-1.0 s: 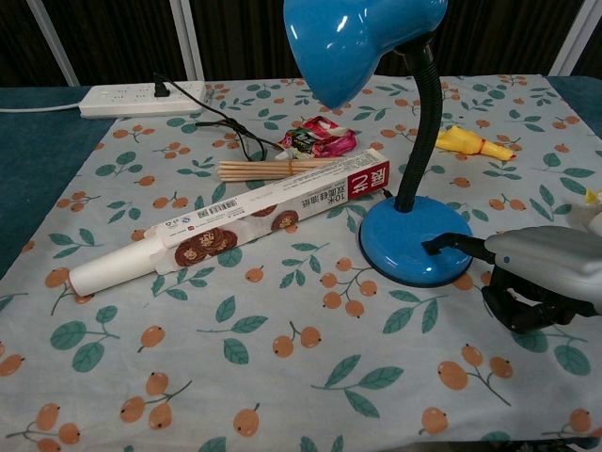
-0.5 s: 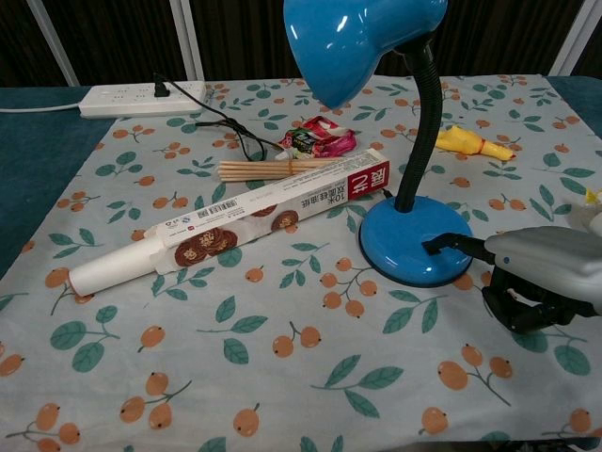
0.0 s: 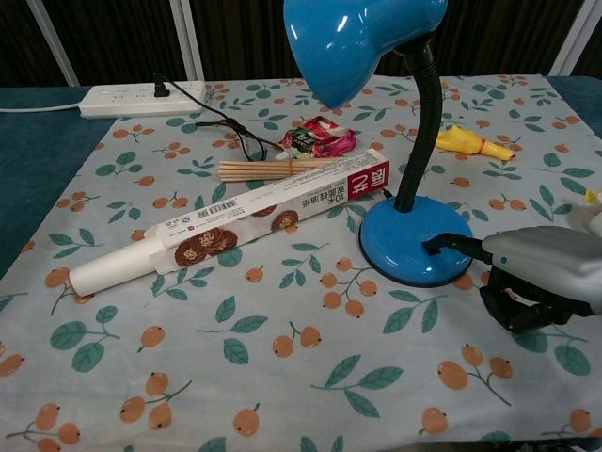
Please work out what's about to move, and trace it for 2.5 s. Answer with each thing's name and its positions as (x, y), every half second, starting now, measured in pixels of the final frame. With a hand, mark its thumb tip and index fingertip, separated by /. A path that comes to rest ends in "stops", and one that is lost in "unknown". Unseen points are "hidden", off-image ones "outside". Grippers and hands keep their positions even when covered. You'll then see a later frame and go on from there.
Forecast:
five-fingered robot hand: (483, 291)/(428, 249) (484, 292)/(428, 249) (485, 297)/(429, 250) (503, 274)/(446, 227) (568, 231)/(516, 145) outside

